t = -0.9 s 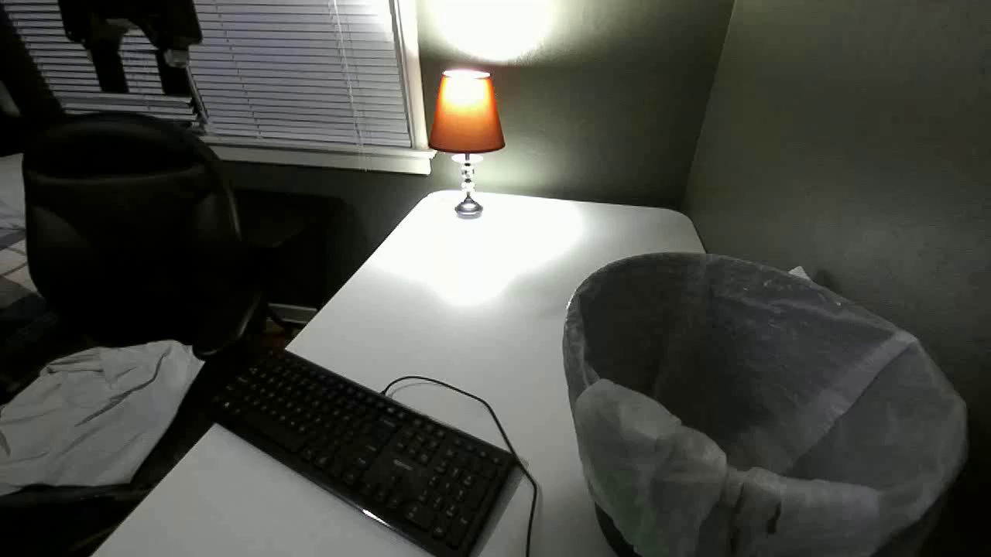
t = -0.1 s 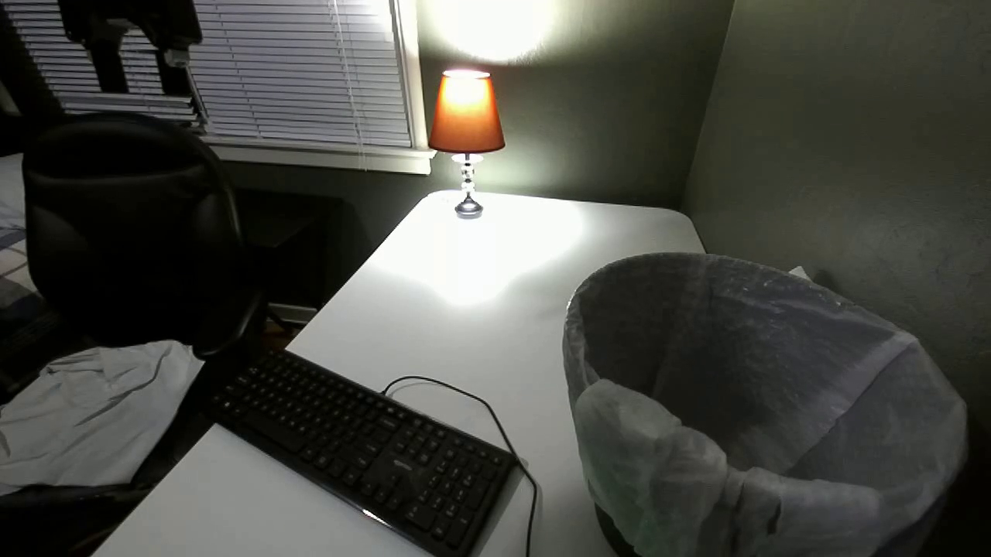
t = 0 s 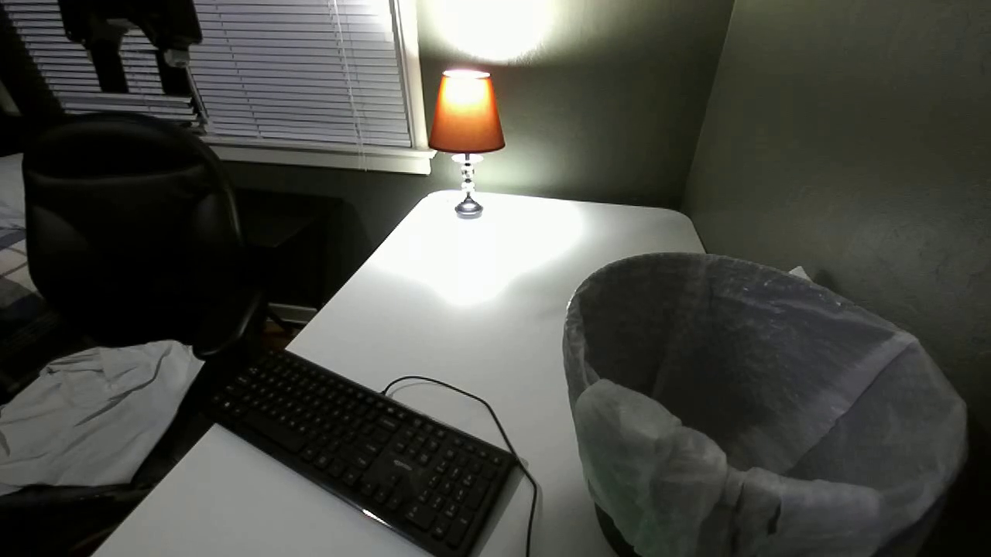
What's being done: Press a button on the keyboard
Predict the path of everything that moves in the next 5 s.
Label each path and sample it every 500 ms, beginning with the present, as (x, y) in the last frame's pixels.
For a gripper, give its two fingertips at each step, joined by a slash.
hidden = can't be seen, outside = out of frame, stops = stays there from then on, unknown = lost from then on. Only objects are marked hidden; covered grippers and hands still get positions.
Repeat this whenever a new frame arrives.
gripper: (180, 94)/(122, 93) (231, 121)/(188, 111) (271, 191)/(249, 162) (304, 275)/(308, 228) (292, 362)/(324, 300) (295, 372)/(331, 309) (313, 419)/(355, 355) (349, 435)/(367, 410) (383, 450)/(384, 449) (395, 488)/(396, 488) (407, 509)/(408, 509)

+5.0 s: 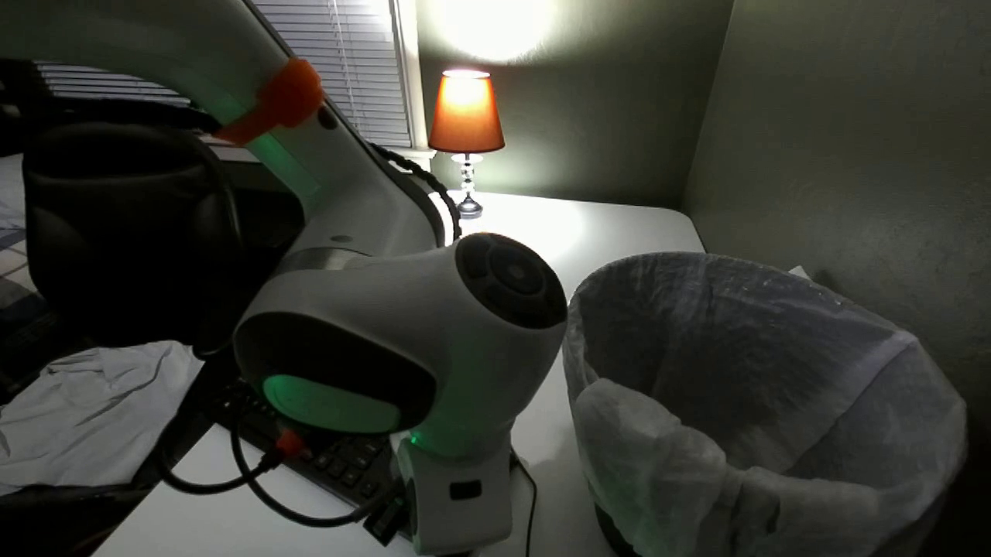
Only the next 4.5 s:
gripper: (407, 509)/(408, 509) (413, 520)/(414, 519) (418, 511)/(418, 510) (419, 508)/(420, 508) (420, 508)/(420, 508) (419, 509)/(420, 508) (409, 497)/(410, 497) (391, 479)/(396, 471) (366, 471)/(394, 424) (348, 445)/(392, 386)

